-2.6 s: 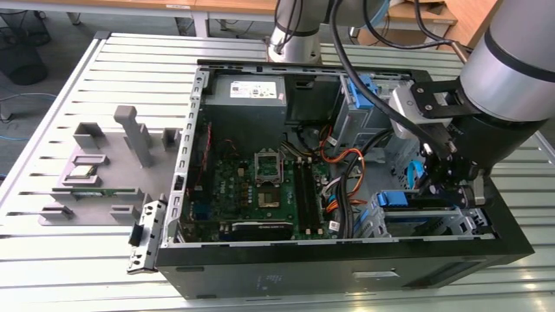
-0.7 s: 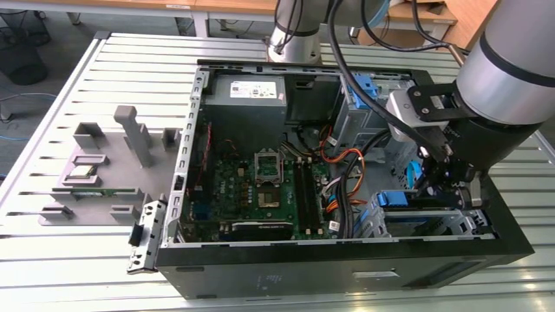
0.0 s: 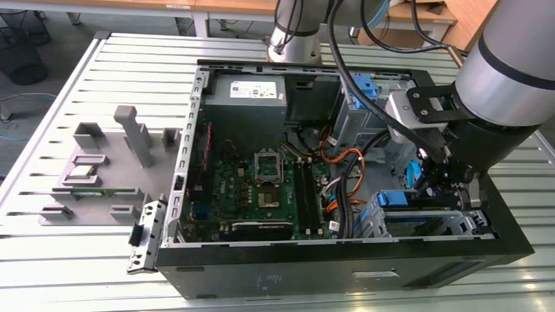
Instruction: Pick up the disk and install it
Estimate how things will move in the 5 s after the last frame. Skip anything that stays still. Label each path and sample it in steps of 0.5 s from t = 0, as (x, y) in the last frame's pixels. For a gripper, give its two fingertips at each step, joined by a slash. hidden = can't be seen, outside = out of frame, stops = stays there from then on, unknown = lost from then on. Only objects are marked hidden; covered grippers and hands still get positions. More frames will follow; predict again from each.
gripper: (420, 188)/(422, 192) (420, 189)/(421, 193) (420, 189)/(421, 193) (418, 185)/(423, 198) (419, 184)/(424, 197) (422, 180)/(427, 193) (426, 176)/(431, 189) (426, 176)/(431, 189) (422, 176)/(427, 189) (412, 177)/(417, 190) (413, 177)/(418, 190)

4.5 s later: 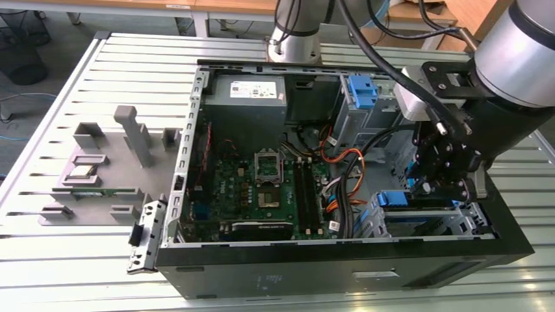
gripper: (412, 177)/(417, 190) (413, 177)/(418, 190) (422, 177)/(427, 190) (426, 176)/(430, 190) (427, 175)/(432, 189) (431, 175)/(436, 189) (431, 175)/(436, 189) (432, 175)/(437, 189) (436, 175)/(441, 189) stops

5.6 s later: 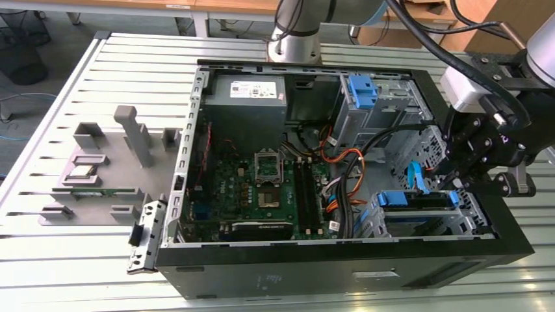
gripper: (439, 173)/(444, 186) (440, 173)/(445, 186) (444, 172)/(449, 185) (445, 169)/(451, 182) (445, 167)/(450, 180) (450, 166)/(455, 179) (452, 167)/(458, 180) stops

